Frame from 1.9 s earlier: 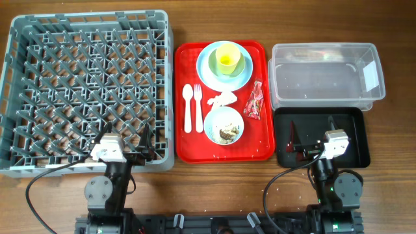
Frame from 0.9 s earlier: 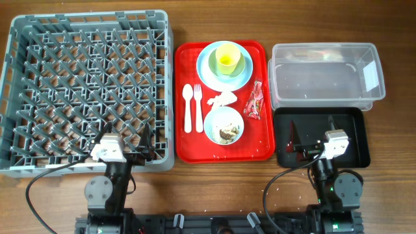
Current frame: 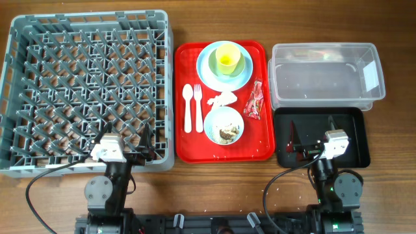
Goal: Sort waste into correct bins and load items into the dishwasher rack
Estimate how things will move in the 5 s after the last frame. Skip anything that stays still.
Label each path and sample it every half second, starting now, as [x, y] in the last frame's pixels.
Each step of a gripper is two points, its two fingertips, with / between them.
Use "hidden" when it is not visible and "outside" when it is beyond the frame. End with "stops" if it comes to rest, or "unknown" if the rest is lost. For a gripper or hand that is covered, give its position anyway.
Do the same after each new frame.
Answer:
robot's left gripper: [111, 123]/[146, 124] [111, 123]/[146, 124] [112, 120]/[147, 123] [112, 107]/[151, 118] [172, 86]/[172, 86] [189, 94]/[189, 94] [190, 98]/[191, 98] [199, 100]/[199, 100] [198, 101]/[201, 101] [198, 104]/[203, 103] [197, 105]/[201, 105]

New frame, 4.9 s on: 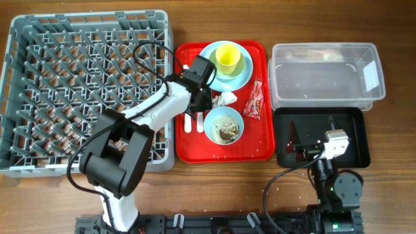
white plastic fork: [199, 108] [199, 108] [200, 106] hidden hidden [162, 96] stops
robot's left gripper: [198, 105]/[202, 105] [197, 105]/[202, 105] [200, 104]/[200, 104] [169, 71]/[169, 71] [158, 82]/[159, 82] [161, 88]/[161, 88] [157, 86]/[163, 86] [189, 96]/[192, 96] [190, 106]/[197, 106] [190, 108]/[196, 108] [183, 106]/[189, 105]

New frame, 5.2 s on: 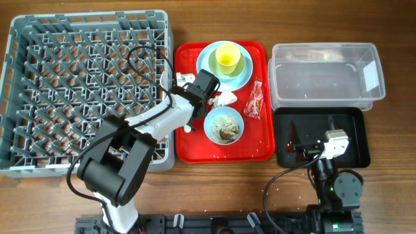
white plastic spoon: [188, 107] [190, 107] [191, 107] hidden hidden hidden hidden [162, 98] stops
robot's left gripper: [183, 108]/[189, 108] [191, 108]/[192, 108] [193, 107]/[194, 107] [177, 91]/[177, 91] [150, 89]/[150, 89] [150, 91]/[156, 91] [140, 82]/[161, 79] [116, 97]/[150, 83] [116, 97]/[150, 83] [118, 92]/[151, 78] [208, 51]/[223, 49]

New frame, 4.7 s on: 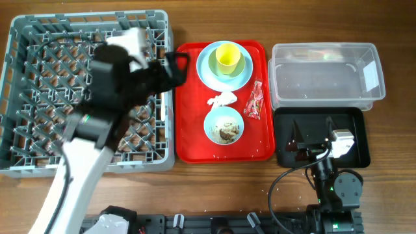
yellow cup: [228, 58] [228, 58] [228, 58] [227, 60] [220, 75] [220, 77] [220, 78] [221, 79] [224, 77] [225, 74] [226, 72]
small green bowl: [226, 64] [226, 64] [226, 64] [226, 65] [224, 77] stops
light blue plate: [224, 66] [224, 66] [224, 66] [224, 68] [219, 81] stops
crumpled white napkin: [222, 99] [222, 99] [222, 99] [221, 101] [215, 114] stops
robot's left gripper: [159, 65]/[187, 56] [216, 71]/[216, 71] [212, 81]/[213, 81] [214, 84]/[214, 84] [203, 99]/[203, 99] [209, 72]/[217, 72] [220, 52]/[237, 56] [221, 73]/[228, 75] [227, 81]/[234, 83] [235, 64]/[242, 66] [234, 69]/[241, 71]

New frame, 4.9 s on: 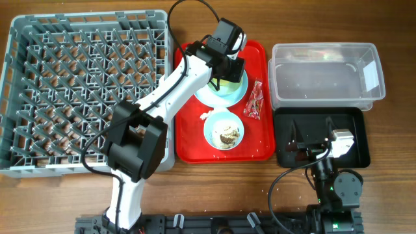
yellow cup: [226, 72] [226, 72] [219, 69] [184, 54] [162, 47] [163, 51] [173, 53] [168, 53] [156, 55] [153, 59] [151, 61]
robot's left gripper: [233, 70]/[240, 72] [233, 71]/[238, 73] [236, 65]/[236, 65] [163, 26]/[163, 25] [154, 41]/[154, 41] [150, 46]/[150, 46] [167, 47]/[167, 47] [160, 47]/[160, 47] [152, 46]/[152, 46] [138, 63]/[146, 50] [157, 38]/[157, 38]

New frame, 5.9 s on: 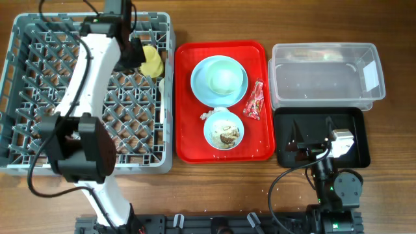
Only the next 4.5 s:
small green bowl: [224, 77] [224, 77] [224, 77] [224, 77] [224, 77] [214, 72] [196, 64] [178, 56] [160, 89] [149, 95]
robot's left gripper: [130, 64]/[135, 63] [166, 82]/[193, 76] [237, 135]/[267, 150] [249, 65]/[251, 66] [239, 80]/[248, 82] [236, 81]/[245, 84] [240, 87]/[240, 87] [186, 55]/[186, 55] [159, 88]/[159, 88] [138, 87]/[138, 87]

